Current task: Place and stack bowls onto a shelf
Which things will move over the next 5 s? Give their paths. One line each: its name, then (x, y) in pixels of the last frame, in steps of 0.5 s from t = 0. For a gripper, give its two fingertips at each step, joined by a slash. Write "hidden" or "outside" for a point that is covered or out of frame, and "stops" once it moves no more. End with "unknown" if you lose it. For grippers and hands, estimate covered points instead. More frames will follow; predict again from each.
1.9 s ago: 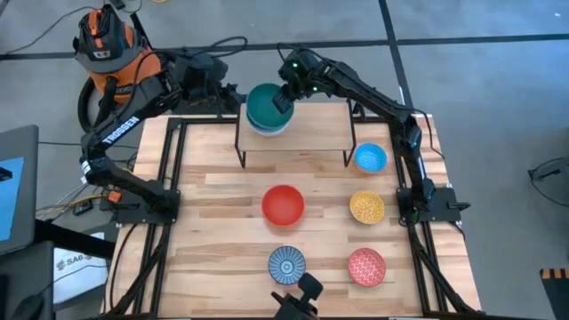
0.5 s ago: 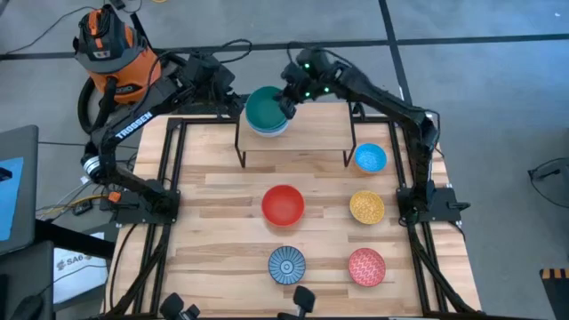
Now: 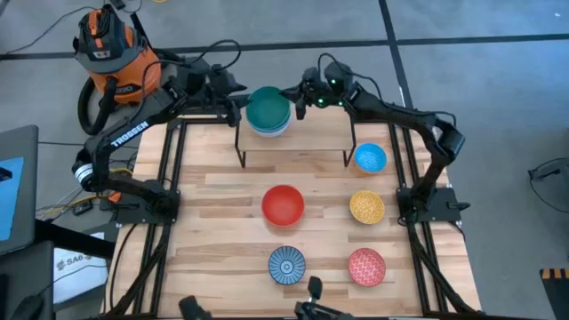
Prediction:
plain red bowl: (283, 205) (283, 205) (283, 205) (283, 205) (283, 205) (285, 205) (287, 205) (290, 209) (293, 212) stops
robot's left gripper: (247, 88)/(252, 99) (251, 90)/(255, 101) (249, 93)/(254, 103) (248, 92)/(254, 102) (264, 130)/(271, 140) (270, 159)/(277, 169) (260, 174)/(269, 183) (258, 181)/(267, 188) (266, 190)/(274, 198) stops
robot's right gripper: (281, 91)/(281, 91) (278, 99)/(278, 99) (282, 99)/(282, 98) (301, 102)/(301, 102) (317, 157)/(317, 156) (316, 199)/(318, 196) (302, 202)/(307, 198) (302, 202)/(306, 199) (300, 197)/(305, 192) (314, 181)/(321, 175) (328, 181)/(336, 176)

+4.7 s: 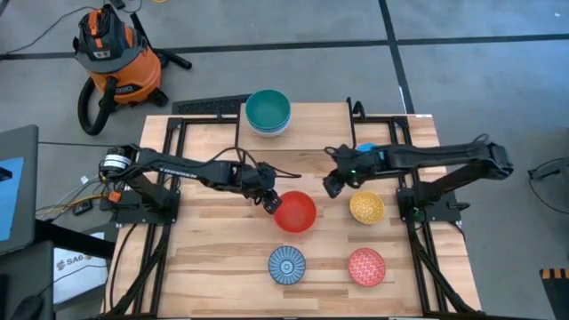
plain red bowl: (294, 212) (294, 212) (294, 212) (288, 212) (291, 212) (306, 180) (316, 154) (319, 146) stops
robot's left gripper: (271, 188)/(278, 196) (272, 189)/(278, 197) (280, 192)/(285, 198) (280, 196)/(280, 196) (286, 193)/(286, 193) (302, 163)/(302, 163) (313, 126)/(313, 126) stops
robot's right gripper: (323, 180)/(330, 174) (331, 184)/(338, 179) (336, 189)/(344, 184) (343, 188)/(350, 185) (344, 189)/(350, 186) (345, 184)/(351, 182) (348, 177)/(354, 175) (346, 172)/(353, 170) (345, 133)/(353, 128) (333, 136)/(343, 128) (337, 134)/(338, 133)

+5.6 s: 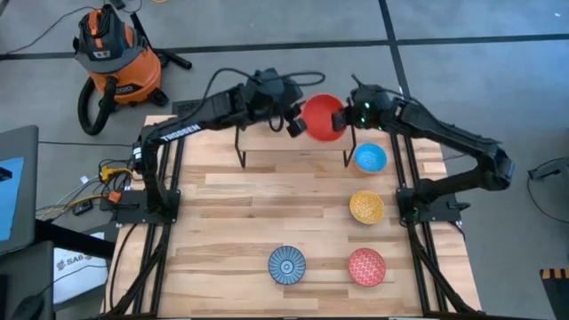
plain red bowl: (324, 117) (325, 116) (322, 104) (320, 101) (319, 102) (318, 102) (306, 95) (288, 89) (276, 100) (275, 103) (272, 103)
robot's left gripper: (302, 93)/(306, 99) (283, 86)/(287, 91) (273, 72)/(277, 77) (265, 64)/(267, 66) (266, 78)/(267, 78) (266, 88)/(266, 88) (264, 83)/(264, 83) (250, 82)/(250, 82) (248, 83)/(248, 83) (248, 83)/(248, 83) (256, 76)/(256, 76)
robot's right gripper: (339, 110)/(340, 109) (339, 110)/(339, 110) (335, 101)/(336, 101) (335, 97)/(336, 97) (335, 96)/(336, 96) (333, 97)/(333, 97) (323, 88)/(323, 88) (298, 79)/(298, 79) (289, 90)/(289, 90) (288, 90)/(291, 89) (285, 88)/(290, 85)

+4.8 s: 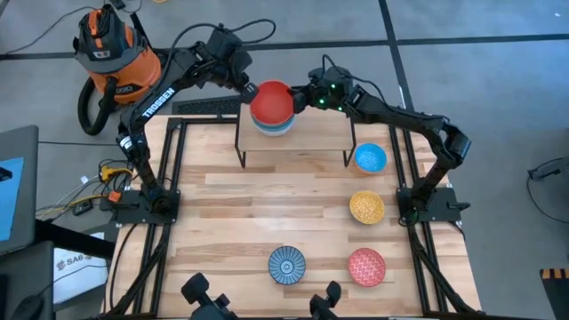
robot's left gripper: (249, 80)/(249, 80) (275, 66)/(275, 66) (288, 76)/(288, 76) (290, 86)/(290, 86) (288, 95)/(288, 95) (291, 111)/(291, 111) (281, 104)/(281, 104) (282, 143)/(282, 143) (287, 194)/(287, 194) (276, 232)/(278, 236) (274, 246)/(279, 255)
robot's right gripper: (287, 90)/(291, 88) (297, 77)/(302, 75) (323, 77)/(330, 75) (322, 77)/(329, 74) (322, 103)/(326, 101) (342, 111)/(348, 108) (345, 125)/(350, 121) (353, 170)/(358, 164) (363, 205)/(368, 201) (343, 236)/(349, 232) (351, 253)/(358, 250)

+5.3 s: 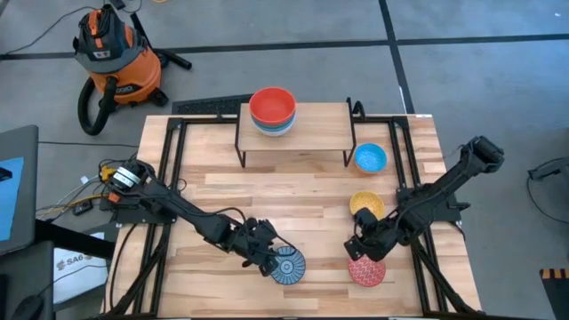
navy striped bowl: (286, 265) (286, 265) (285, 265) (281, 267) (285, 262) (290, 254) (293, 236) (299, 208) (304, 181) (307, 157) (309, 150)
robot's left gripper: (275, 244)/(279, 253) (276, 240)/(281, 249) (276, 249)/(279, 256) (279, 253)/(279, 253) (284, 245)/(284, 245) (288, 235)/(288, 236) (290, 223)/(290, 223) (292, 191)/(293, 191) (297, 164)/(298, 164) (298, 142)/(299, 142) (301, 135)/(302, 135)
robot's right gripper: (349, 249)/(356, 245) (350, 242)/(356, 238) (349, 241)/(355, 237) (349, 240)/(355, 236) (349, 240)/(355, 237) (347, 242)/(353, 237) (331, 222)/(335, 215) (331, 195)/(333, 188) (317, 171)/(320, 164) (317, 148)/(321, 141) (320, 141)/(324, 135)

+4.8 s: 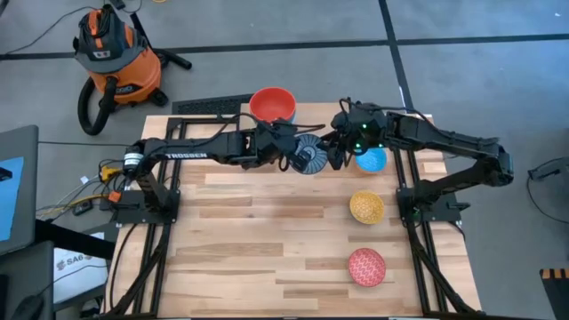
navy striped bowl: (309, 154) (309, 151) (310, 152) (312, 153) (313, 152) (316, 144) (320, 131) (325, 118) stops
robot's left gripper: (300, 139)/(301, 139) (303, 134)/(303, 134) (303, 134)/(304, 135) (304, 138)/(305, 139) (305, 137)/(306, 137) (312, 134)/(313, 134) (312, 125)/(312, 125) (298, 125)/(298, 126) (292, 126)/(295, 129) (290, 123)/(294, 128) (282, 120)/(286, 125)
robot's right gripper: (319, 143)/(323, 137) (321, 141)/(324, 136) (320, 142)/(323, 137) (319, 142)/(322, 132) (321, 137)/(323, 132) (322, 136)/(323, 135) (325, 133)/(325, 132) (331, 111)/(332, 111) (332, 113)/(333, 112) (332, 110)/(340, 106) (363, 118)/(371, 116)

